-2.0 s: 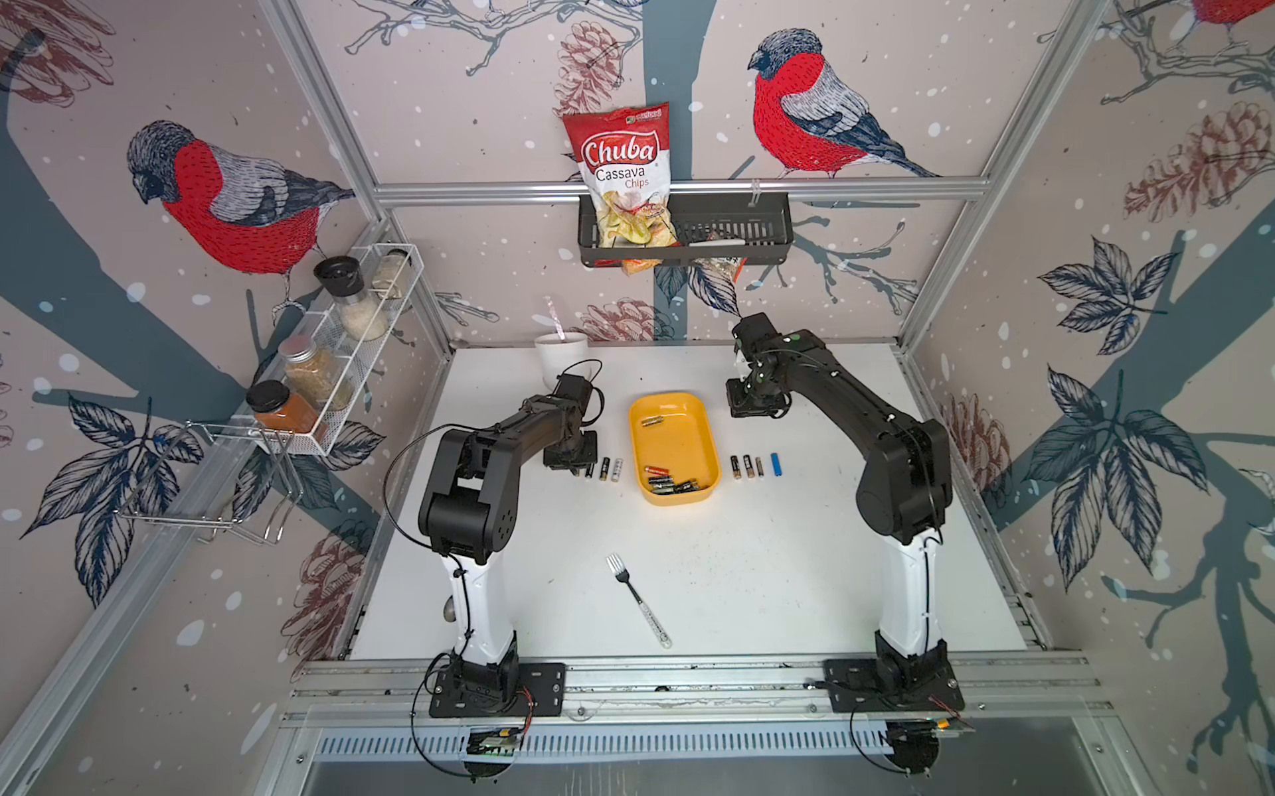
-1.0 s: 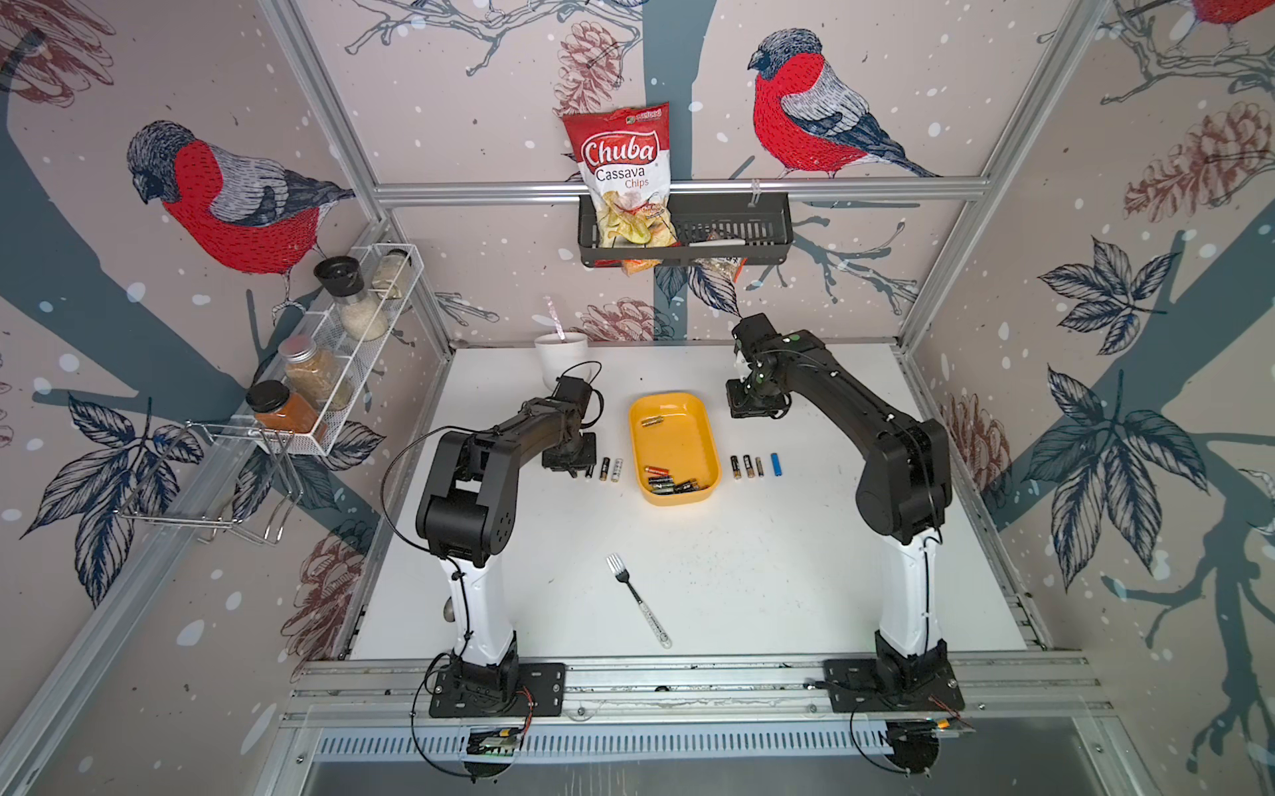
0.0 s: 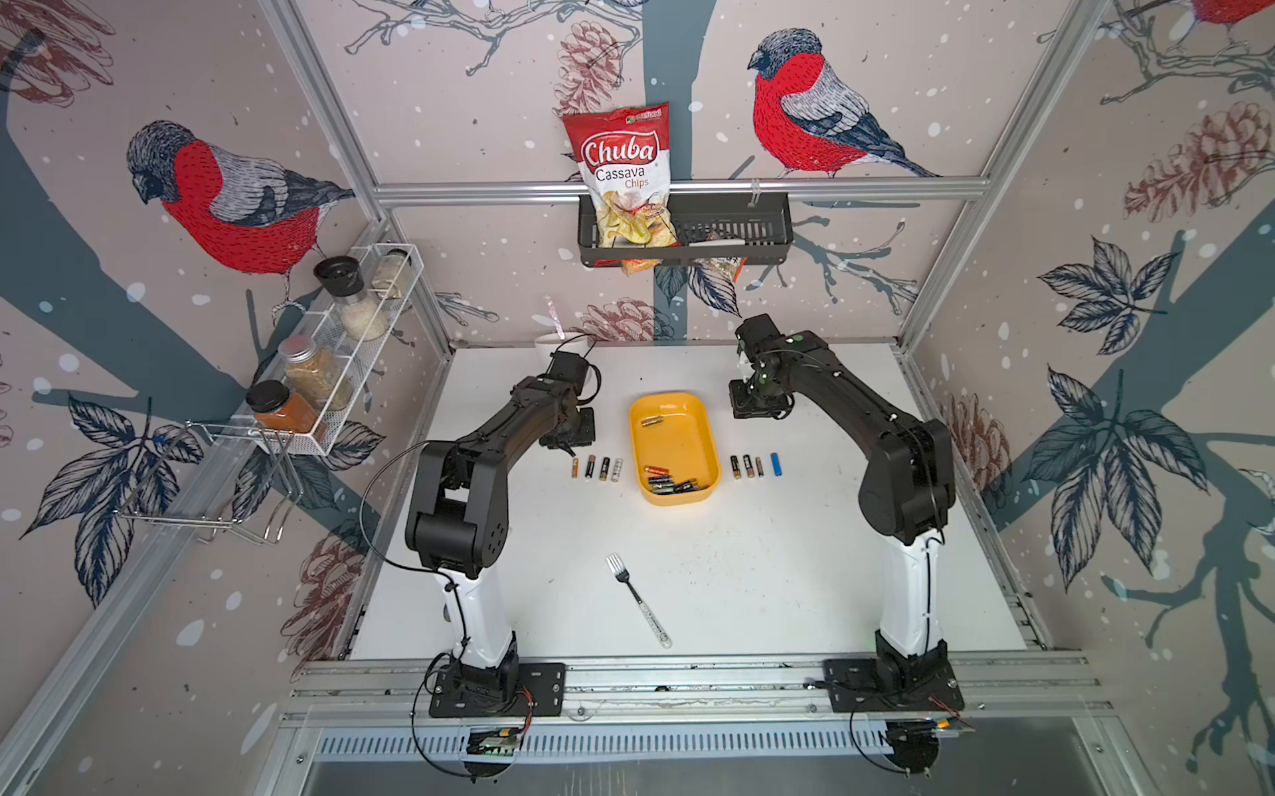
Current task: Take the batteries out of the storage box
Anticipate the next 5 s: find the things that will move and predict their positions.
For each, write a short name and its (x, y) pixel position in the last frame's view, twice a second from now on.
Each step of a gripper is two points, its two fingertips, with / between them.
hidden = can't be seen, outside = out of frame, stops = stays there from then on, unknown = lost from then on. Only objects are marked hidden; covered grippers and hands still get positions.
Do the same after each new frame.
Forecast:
black battery: (683, 486) (683, 486) (683, 485) (682, 482) (680, 479) (669, 468) (655, 460) stops
slim dark battery: (663, 486) (663, 486) (663, 485) (662, 482) (660, 479) (655, 463) (647, 453) stops
robot's left gripper: (565, 442)/(583, 440) (608, 431)/(631, 429) (631, 440)/(643, 440) (637, 440)/(640, 439) (640, 439)/(644, 439) (646, 448)/(648, 446) (638, 437)/(641, 436) (634, 446)/(637, 446) (632, 448)/(639, 447) (621, 429)/(635, 425) (589, 433)/(603, 428)
robot's right gripper: (736, 415)/(752, 414) (749, 412)/(766, 412) (757, 413)/(774, 414) (765, 415)/(781, 415) (770, 403)/(786, 404) (773, 397)/(790, 398) (770, 396)/(786, 397) (763, 397)/(780, 398) (759, 400)/(775, 400) (728, 406)/(744, 405) (669, 430)/(685, 429)

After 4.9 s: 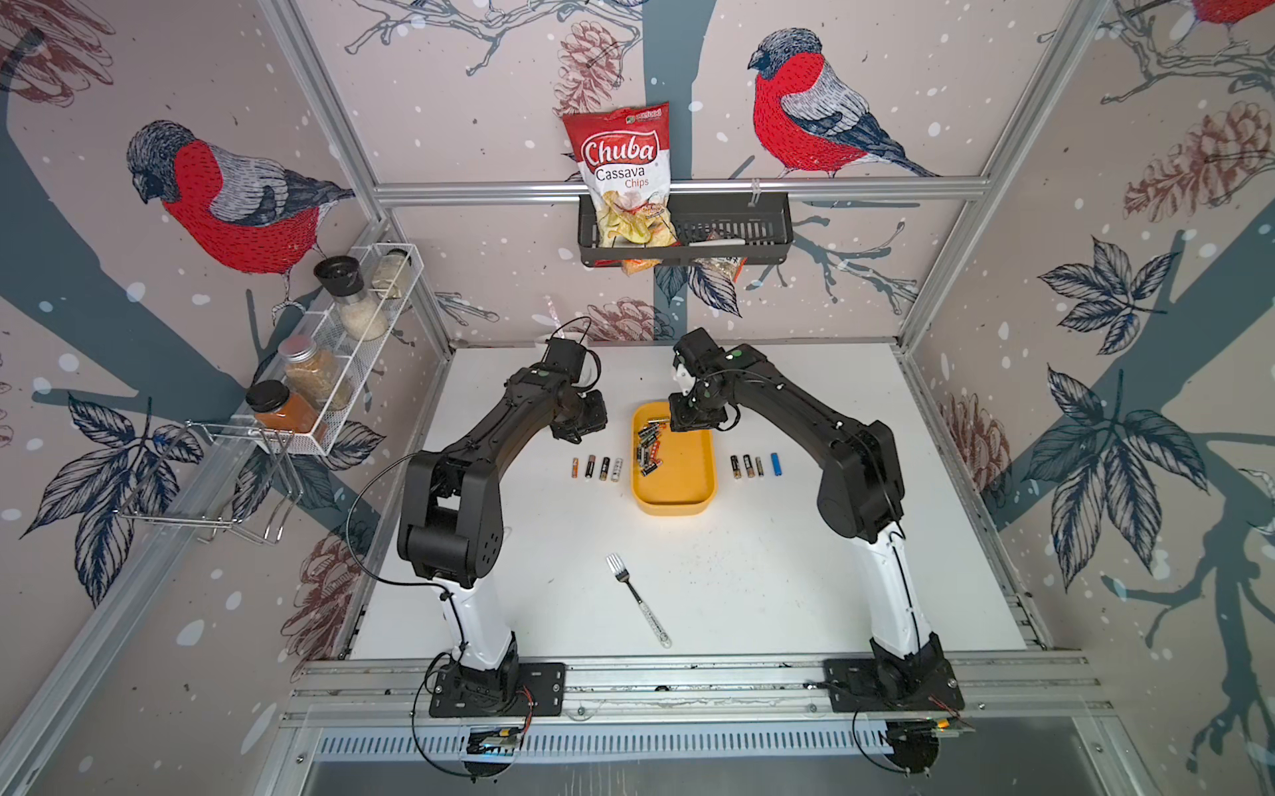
red battery: (653, 456) (653, 456) (654, 456) (655, 456) (656, 453) (668, 446) (686, 426) (732, 424) (780, 446) (795, 462) (791, 464)
robot's right gripper: (672, 428)/(688, 426) (655, 443)/(671, 442) (649, 451)/(664, 449) (649, 450)/(662, 449) (657, 450)/(663, 449) (665, 442)/(671, 441) (675, 420)/(681, 419) (724, 411)/(731, 411) (782, 443)/(789, 444) (791, 459)/(798, 459) (786, 462)/(793, 462)

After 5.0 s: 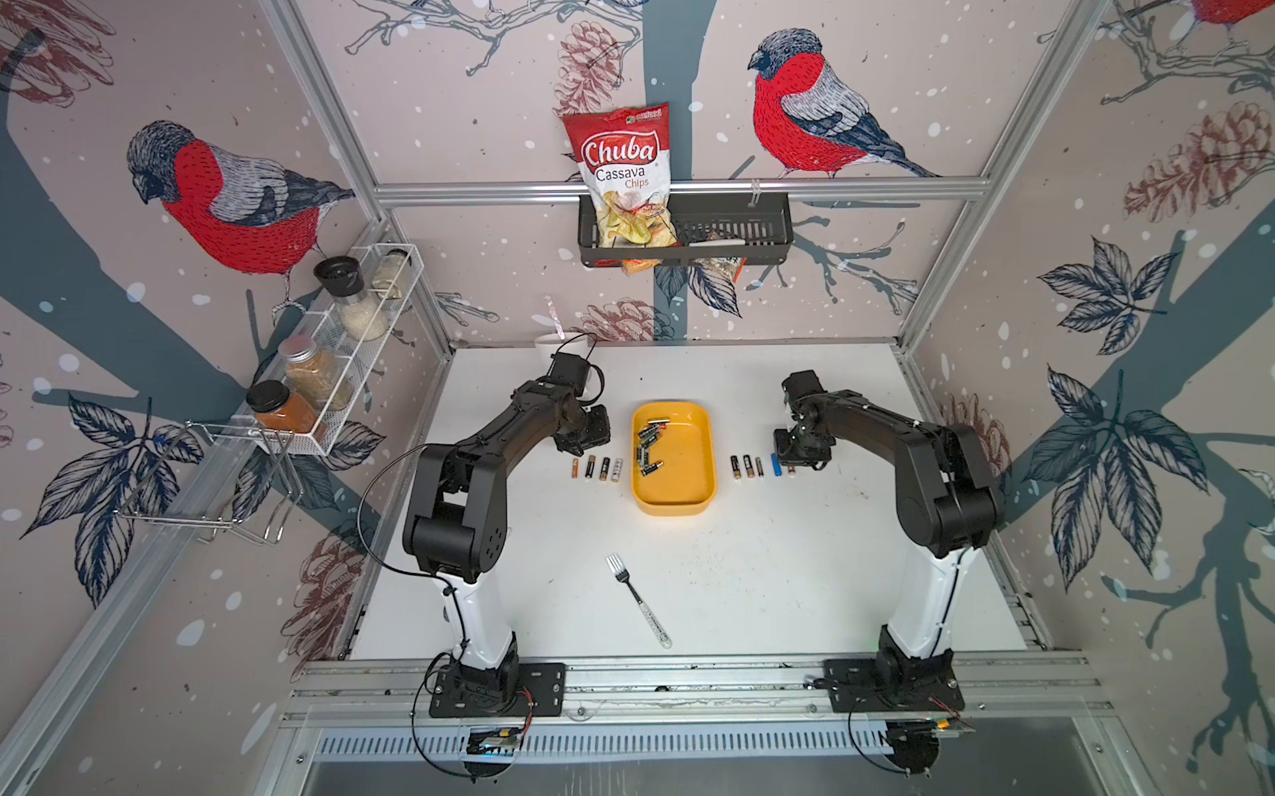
robot's left gripper: (594, 443)/(608, 439) (595, 444)/(609, 439) (595, 444)/(609, 440) (598, 444)/(612, 440) (599, 443)/(613, 439) (600, 443)/(615, 439) (597, 441)/(613, 436) (632, 416)/(649, 418) (652, 445)/(668, 450) (649, 465)/(664, 470) (653, 469)/(662, 473)
robot's right gripper: (786, 462)/(793, 462) (784, 460)/(793, 460) (784, 460)/(792, 460) (785, 463)/(793, 462) (785, 463)/(795, 462) (784, 464)/(796, 463) (785, 457)/(797, 457) (780, 432)/(793, 431) stops

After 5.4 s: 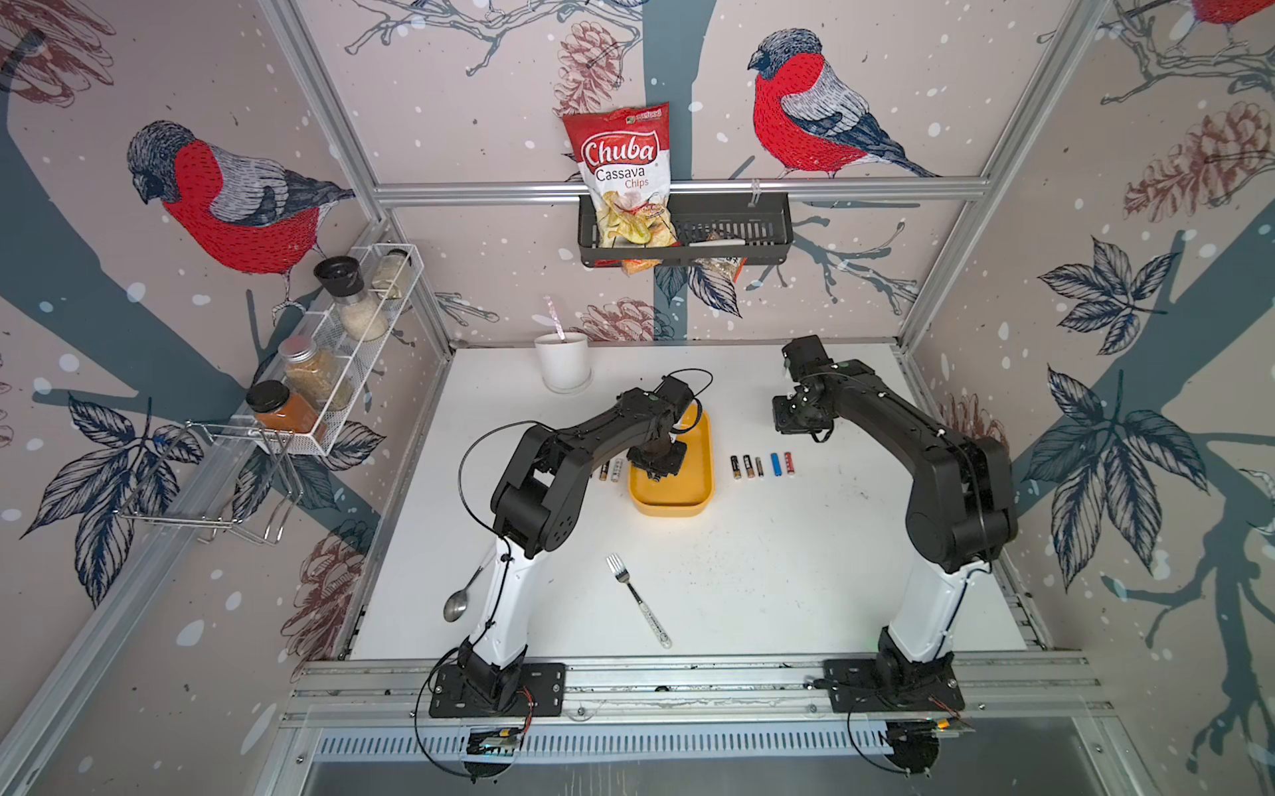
black battery: (655, 472) (657, 462) (630, 440) (566, 444) (563, 453) (560, 462) stops
robot's left gripper: (659, 469)/(665, 471) (662, 456)/(668, 457) (633, 435)/(639, 434) (567, 438)/(573, 436) (549, 462)/(555, 461) (555, 469)/(562, 467) stops
robot's right gripper: (782, 426)/(795, 426) (773, 420)/(786, 420) (754, 412)/(767, 411) stops

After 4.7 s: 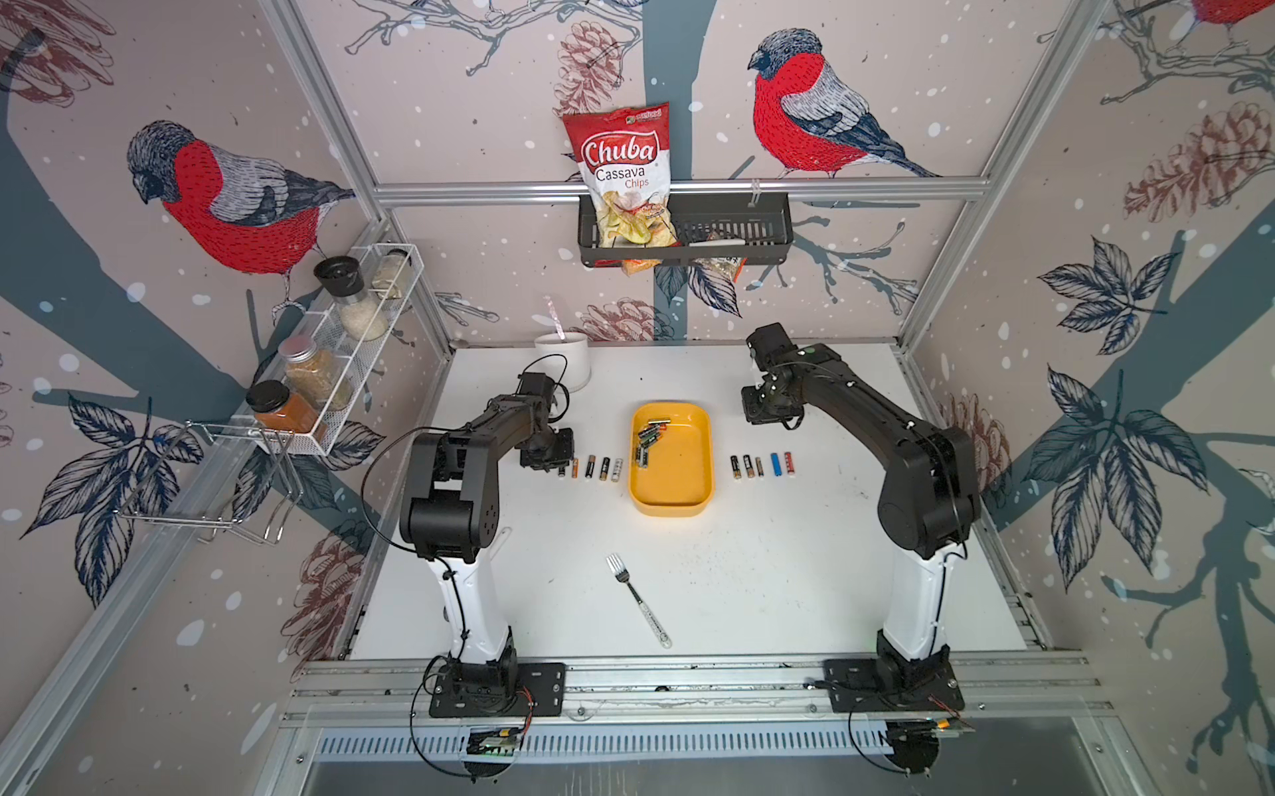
slim dark battery: (641, 456) (641, 456) (641, 456) (641, 456) (641, 456) (643, 457) (645, 458) (659, 458) (676, 451) (700, 435) (736, 427)
robot's right gripper: (752, 417)/(766, 416) (742, 412)/(756, 411) (674, 430)/(687, 428) (646, 448)/(659, 445) (642, 457)/(655, 454) (645, 458)/(657, 455) (654, 459)/(663, 456) (664, 459)/(671, 456) (674, 442)/(681, 440) (697, 427)/(704, 426) (734, 419)/(741, 418)

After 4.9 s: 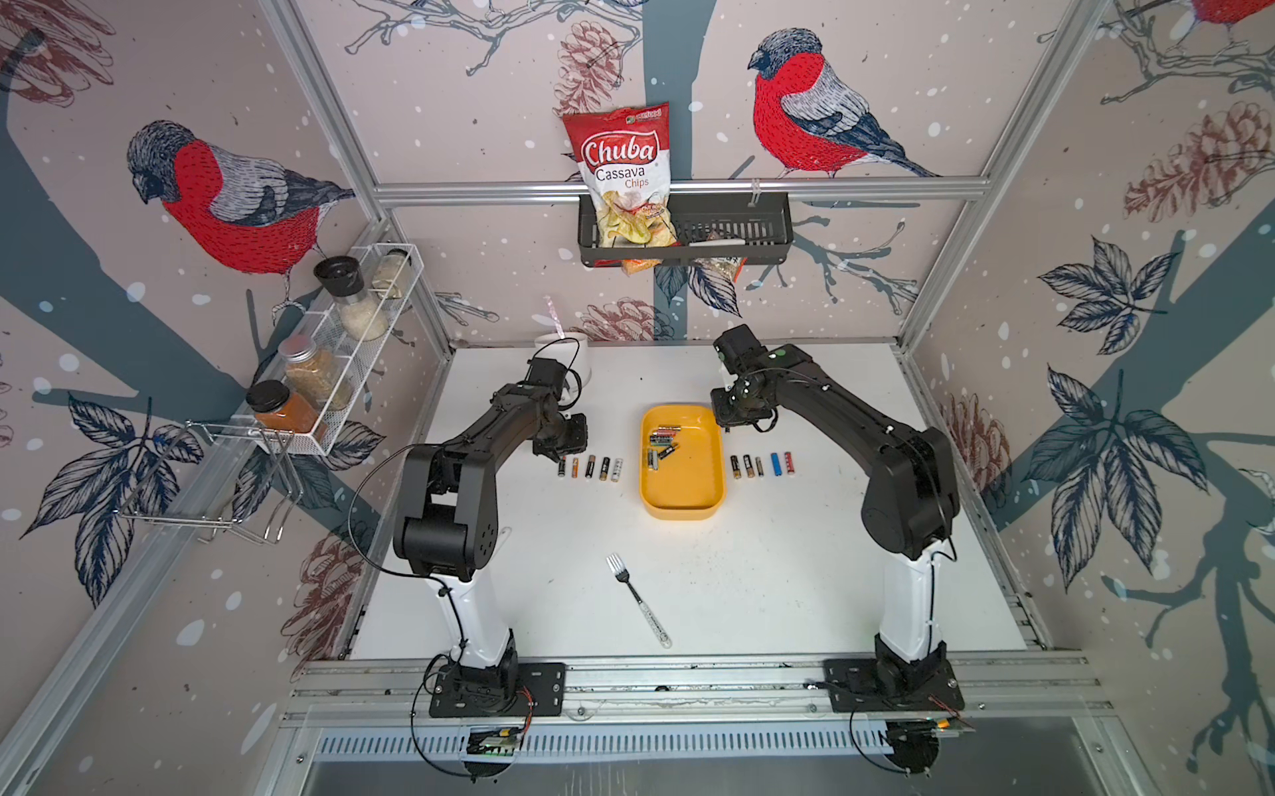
slim dark battery: (725, 426) (775, 444) (821, 470) (812, 470) (808, 468) stops
robot's left gripper: (572, 450)/(585, 448) (575, 449)/(588, 447) (578, 450)/(590, 448) (579, 452)/(591, 450) (578, 453)/(590, 451) (576, 454)/(588, 452) (575, 455)/(588, 453) (575, 456)/(588, 454) (575, 455)/(587, 453) (577, 442)/(591, 440) (632, 411)/(645, 413)
robot's right gripper: (723, 419)/(731, 418) (782, 434)/(789, 434) (821, 463)/(828, 464) (810, 467)/(816, 468) (804, 464)/(810, 464) (801, 463)/(808, 463) (798, 462)/(805, 462) (796, 460)/(805, 461) (796, 457)/(805, 457) (797, 449)/(807, 450) (791, 431)/(802, 431)

